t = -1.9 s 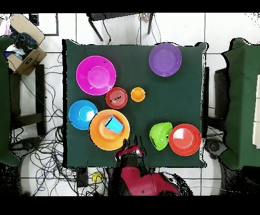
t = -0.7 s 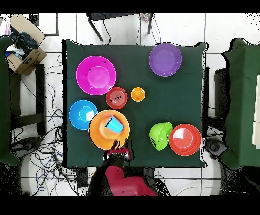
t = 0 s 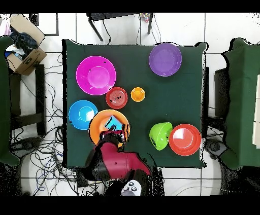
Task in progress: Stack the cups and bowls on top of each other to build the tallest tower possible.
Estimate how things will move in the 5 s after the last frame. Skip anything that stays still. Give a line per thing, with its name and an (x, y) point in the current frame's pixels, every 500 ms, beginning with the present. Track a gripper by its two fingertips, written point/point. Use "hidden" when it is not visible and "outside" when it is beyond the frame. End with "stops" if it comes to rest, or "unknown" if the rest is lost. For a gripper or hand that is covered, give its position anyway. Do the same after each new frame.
gripper: (114, 124)/(122, 123) (110, 121)/(118, 121) (116, 123)/(124, 123) (117, 124)/(125, 124) (113, 120)/(121, 121) (108, 111)/(116, 112) (110, 109)/(118, 110) (115, 111)/(122, 112) (116, 114)/(123, 115) stops

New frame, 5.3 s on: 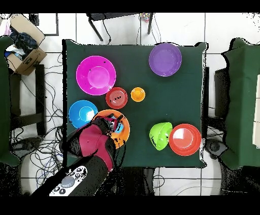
light blue cup: (114, 124) (114, 124) (114, 124) (114, 124) (114, 125) (114, 127) (114, 128) (115, 129) (116, 128) (112, 119) (111, 109)
gripper: (114, 113)/(122, 115) (112, 114)/(119, 115) (112, 116)/(119, 117) (109, 120)/(116, 121) (107, 123)/(114, 124) (106, 127)/(113, 128) (111, 133)/(117, 134) (117, 134)/(123, 135) (122, 132)/(122, 132) (119, 121)/(119, 121) (115, 112)/(115, 112)

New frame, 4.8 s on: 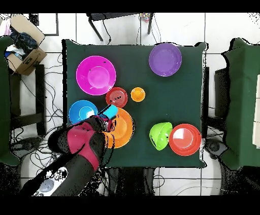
light blue cup: (108, 112) (114, 104) (109, 101) (103, 105) (108, 103) (109, 107) (108, 119) (110, 127) (115, 134) (112, 139) (109, 143)
large orange bowl: (113, 128) (114, 130) (115, 130) (115, 130) (115, 130) (115, 130) (115, 130) (115, 130) (115, 130) (115, 131) (112, 142)
gripper: (115, 113)/(115, 113) (120, 103)/(120, 103) (113, 103)/(113, 103) (110, 106)/(110, 106) (117, 104)/(117, 104) (116, 112)/(116, 112) (115, 123)/(115, 123) (120, 132)/(120, 132) (122, 138)/(122, 138) (116, 142)/(116, 142) (115, 144)/(115, 144)

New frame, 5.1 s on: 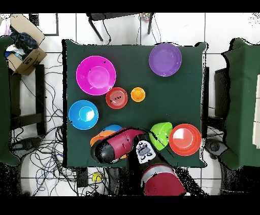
light blue cup: (108, 144) (111, 139) (115, 132) (115, 128) (114, 127) (114, 127) (114, 128) (115, 129) stops
large orange bowl: (110, 145) (114, 138) (117, 131) stops
gripper: (116, 144)/(116, 144) (119, 139)/(119, 139) (121, 132)/(121, 132) (120, 127)/(120, 127) (119, 127)/(119, 127) (119, 128)/(119, 128) (119, 128)/(119, 128) (119, 130)/(119, 130) (119, 132)/(121, 132) (121, 130)/(128, 129) (120, 126)/(129, 125)

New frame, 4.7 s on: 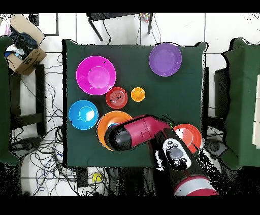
gripper: (122, 129)/(130, 128) (120, 125)/(128, 125) (136, 115)/(145, 115) (148, 114)/(157, 113) (144, 114)/(152, 113) (153, 114)/(162, 113) (154, 115)/(162, 114) (153, 118)/(161, 117) (161, 119)/(169, 119) (160, 119)/(167, 119) (156, 121)/(163, 121)

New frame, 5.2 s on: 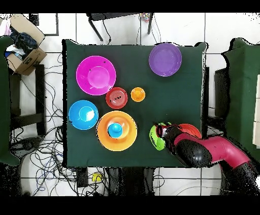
green bowl: (161, 136) (161, 136) (161, 136) (162, 137) (160, 138) (153, 135) (150, 134) stops
gripper: (157, 121)/(164, 121) (156, 121)/(163, 121) (149, 123)/(156, 123) (146, 127)/(153, 126) (151, 126)/(158, 126) (160, 123)/(167, 123) (158, 123)/(165, 123) (149, 123)/(156, 122) (150, 125)/(158, 122) (159, 121)/(167, 119) (154, 114)/(161, 111)

